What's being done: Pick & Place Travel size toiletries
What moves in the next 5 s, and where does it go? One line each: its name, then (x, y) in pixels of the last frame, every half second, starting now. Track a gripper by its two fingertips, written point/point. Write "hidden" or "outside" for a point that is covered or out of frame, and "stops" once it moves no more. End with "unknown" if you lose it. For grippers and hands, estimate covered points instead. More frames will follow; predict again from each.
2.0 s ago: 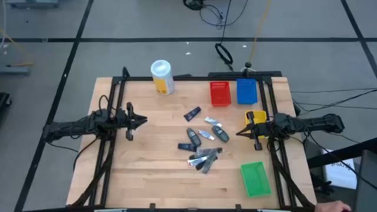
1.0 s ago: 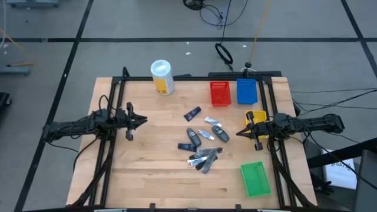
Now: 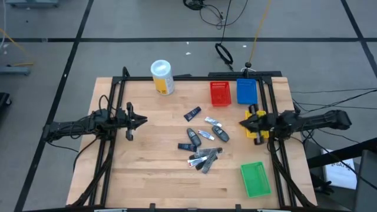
dark gray bottle: (220, 134) (220, 134) (220, 134) (217, 126) (221, 97) (221, 96) (220, 93) (220, 91) (219, 93) stops
robot's right gripper: (239, 122)/(239, 122) (216, 127)/(217, 123) (219, 138)/(224, 129) (219, 138)/(222, 132) (220, 101)/(225, 99) (217, 97)/(223, 96) (216, 95)/(222, 93) (219, 90)/(226, 88) (217, 94)/(223, 92) (215, 94)/(223, 90) (212, 120)/(216, 112)

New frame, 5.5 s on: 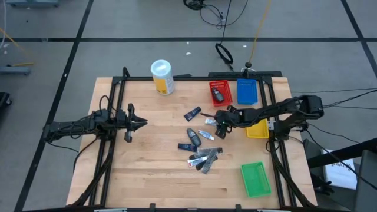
white toothpaste tube: (213, 122) (216, 120) (240, 91) (243, 89) hidden hidden (244, 94) stops
robot's left gripper: (148, 121)/(148, 123) (148, 121)/(148, 123) (148, 121)/(148, 123) (148, 121)/(148, 123) (148, 121)/(148, 123) (148, 121)/(148, 123) (148, 121)/(148, 123) (147, 119)/(146, 121) (135, 103)/(136, 105) (163, 102)/(164, 104) (178, 102)/(182, 108)
robot's right gripper: (215, 125)/(218, 119) (217, 122)/(217, 121) (241, 94)/(241, 94) (244, 92)/(244, 92) (242, 90)/(246, 89) (220, 97)/(225, 93) (213, 125)/(213, 119) (210, 132)/(210, 126) (210, 127)/(211, 121) (210, 121)/(212, 115) (215, 115)/(218, 109)

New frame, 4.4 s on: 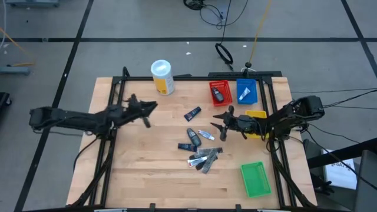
navy blue tube: (192, 114) (192, 114) (192, 114) (194, 116) (198, 122) (202, 127) (205, 129) (208, 132) hidden hidden hidden
robot's left gripper: (158, 102)/(159, 104) (175, 102)/(179, 108) (188, 103)/(193, 109) (194, 108)/(199, 115) (196, 118)/(197, 121) (208, 128)/(208, 130) (209, 131)/(209, 133) (210, 131)/(210, 134) (211, 120)/(212, 133) (209, 114)/(213, 128) (210, 117)/(213, 128)
robot's right gripper: (210, 122)/(212, 116) (213, 116)/(215, 110) (221, 120)/(223, 114) (220, 121)/(222, 116) (220, 124)/(222, 118) (216, 129)/(218, 118) (215, 134)/(216, 122) (210, 134)/(210, 129) (222, 133)/(223, 129) (258, 121)/(262, 119) (251, 119)/(257, 117)

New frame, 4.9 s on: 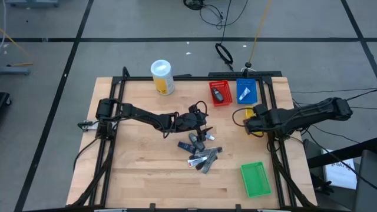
white toothpaste tube: (206, 135) (206, 135) (206, 135) (206, 135) (206, 135) (209, 130) (229, 108) hidden hidden (243, 93) (243, 93)
robot's left gripper: (210, 116)/(213, 127) (211, 119)/(213, 130) (209, 120)/(211, 130) (191, 121)/(193, 128) (189, 115)/(191, 119) (190, 115)/(191, 119) (191, 119)/(192, 122) (192, 117)/(194, 120) (192, 119)/(194, 122) (193, 125)/(195, 130) (185, 130)/(186, 135)
robot's right gripper: (253, 119)/(259, 117) (250, 120)/(256, 117) (221, 130)/(222, 124) (218, 140)/(217, 134) (206, 137)/(208, 127) (207, 135)/(208, 131) (227, 105)/(229, 103) (248, 94)/(250, 93) (244, 91)/(248, 90) (221, 108)/(225, 103) (211, 138)/(211, 131)

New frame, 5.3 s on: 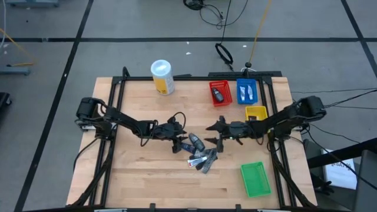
dark gray bottle: (197, 142) (197, 142) (197, 140) (212, 132) hidden hidden hidden hidden (247, 158) (248, 155) (249, 152)
green basket: (256, 179) (256, 179) (256, 179) (256, 179) (254, 173) (252, 166) (250, 160) (251, 160) (251, 159) (252, 156) (253, 152)
robot's left gripper: (188, 133)/(188, 138) (189, 133)/(191, 137) (186, 128)/(188, 131) (177, 123)/(180, 126) (178, 124)/(181, 127) (178, 125)/(181, 128) stops
robot's right gripper: (203, 139)/(205, 130) (194, 147)/(197, 137) (195, 144)/(197, 138) (215, 137)/(217, 131) (253, 174)/(256, 172) (258, 177)/(264, 175) (255, 168)/(263, 166) (253, 163)/(259, 161) (255, 158)/(260, 154) (254, 167)/(258, 161) (252, 151)/(257, 144)

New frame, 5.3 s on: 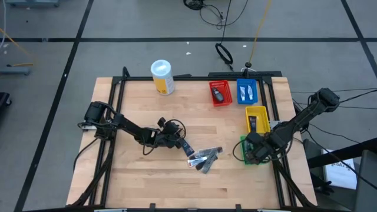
dark gray bottle: (250, 150) (249, 148) (250, 146) hidden hidden hidden hidden (224, 93) stops
robot's left gripper: (181, 125)/(183, 129) (181, 126)/(183, 129) (181, 124)/(184, 127) (182, 124)/(184, 127) (182, 124)/(185, 127) (182, 125)/(185, 128) (182, 125)/(185, 129) (183, 125)/(185, 129) (184, 126)/(186, 130) (189, 133)/(190, 138) (180, 148)/(181, 153)
robot's right gripper: (250, 152)/(255, 147) (242, 152)/(248, 148) (244, 152)/(249, 148) (236, 142)/(241, 138) (214, 88)/(220, 83) (217, 86)/(223, 83) (215, 87)/(222, 83) (220, 142)/(222, 136) (226, 138)/(228, 134) (219, 140)/(220, 136) (216, 146)/(216, 141)

